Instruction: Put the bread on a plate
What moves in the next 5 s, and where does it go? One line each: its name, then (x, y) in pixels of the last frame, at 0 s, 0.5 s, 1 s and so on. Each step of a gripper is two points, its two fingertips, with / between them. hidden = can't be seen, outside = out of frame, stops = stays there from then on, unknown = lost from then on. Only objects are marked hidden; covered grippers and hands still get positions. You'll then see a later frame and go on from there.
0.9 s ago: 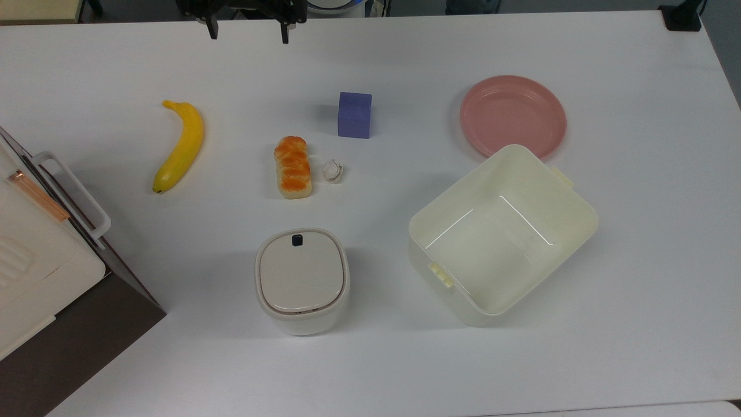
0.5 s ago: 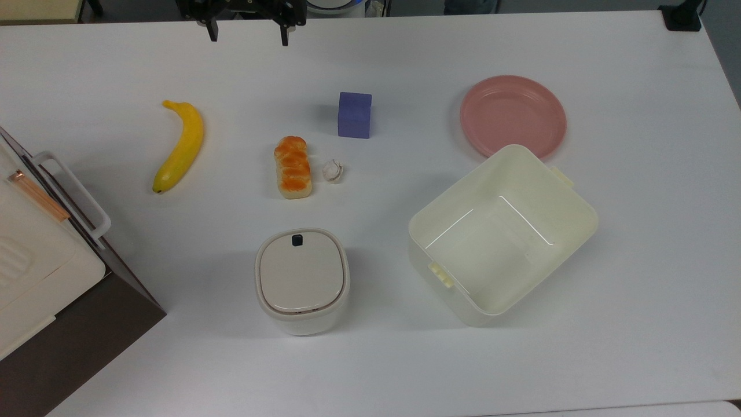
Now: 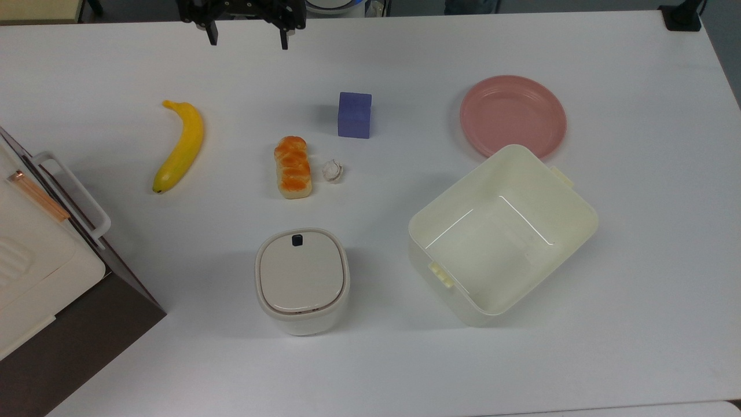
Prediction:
golden bread loaf: (293, 167) (293, 167) (293, 167) (293, 167) (293, 167) (293, 167) (293, 167) (312, 164) (394, 140) (473, 120) (523, 119)
gripper: (218, 42)/(282, 46) (218, 45)/(283, 49) (217, 48)/(281, 52) (224, 69)/(286, 72) (241, 110)/(298, 111) (259, 152)/(310, 151) (274, 173)/(314, 170) (277, 172)/(302, 171) (361, 146)/(389, 142) (466, 120)/(494, 116) (500, 112)/(537, 106)

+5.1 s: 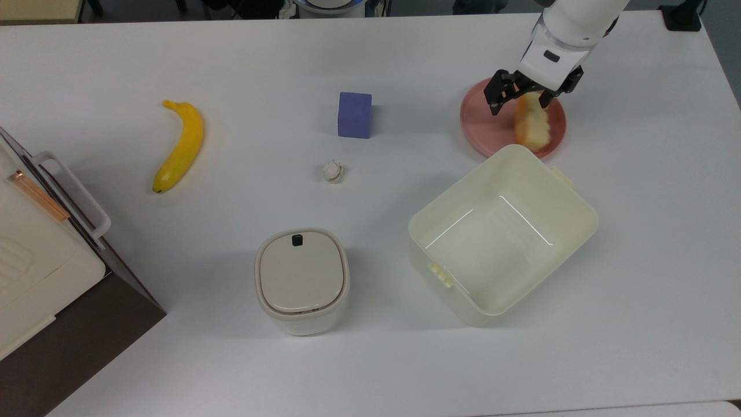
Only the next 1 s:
gripper: (499, 112)/(542, 106) (470, 106)/(520, 104) (343, 83)/(401, 88)

